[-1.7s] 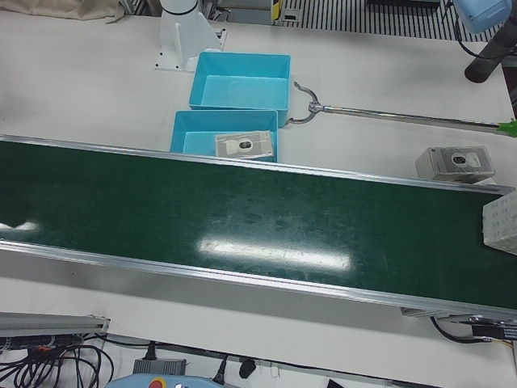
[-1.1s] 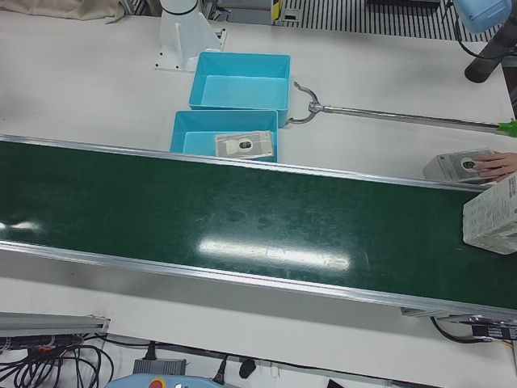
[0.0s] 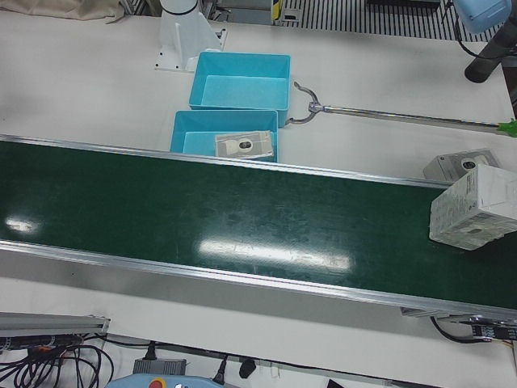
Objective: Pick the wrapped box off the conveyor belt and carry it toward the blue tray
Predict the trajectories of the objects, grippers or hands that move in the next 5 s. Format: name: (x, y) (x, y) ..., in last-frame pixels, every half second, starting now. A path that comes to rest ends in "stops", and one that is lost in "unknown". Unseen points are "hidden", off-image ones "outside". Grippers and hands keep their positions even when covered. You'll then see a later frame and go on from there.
large wrapped white box: (479, 208) (466, 206) (450, 203) (432, 201) (417, 200) (400, 198) (380, 195) (367, 194) (354, 192) (338, 190) (321, 189)

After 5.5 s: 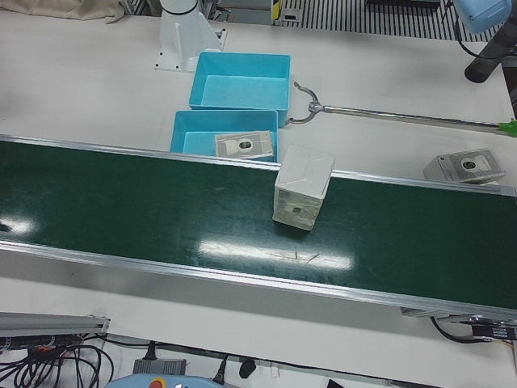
large wrapped white box: (303, 187) (283, 185) (264, 182) (245, 180) (229, 178) (215, 177) (201, 176) (188, 174) (174, 172) (160, 171) (146, 170)

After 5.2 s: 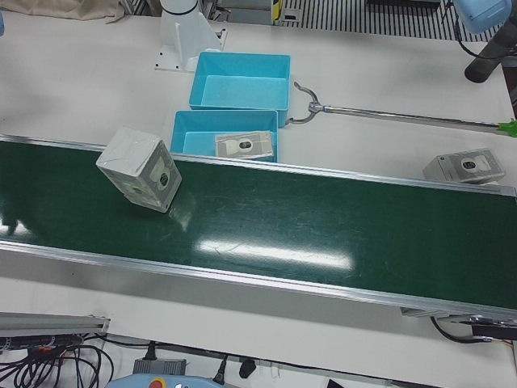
large wrapped white box: (140, 169) (122, 167) (105, 165) (90, 163) (76, 161) (63, 160) (49, 158) (35, 157) (23, 156) (17, 154) (12, 140)

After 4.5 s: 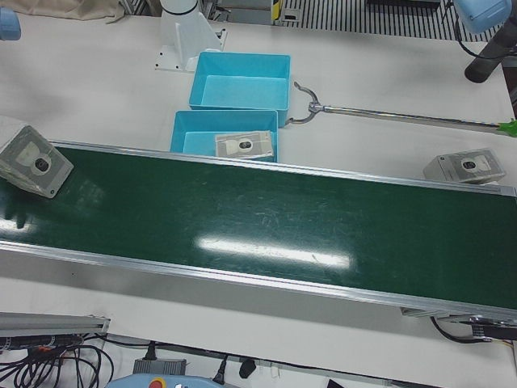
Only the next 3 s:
large wrapped white box: (17, 155) (12, 141) (8, 127) (5, 114) (69, 105) (132, 95) (166, 91)

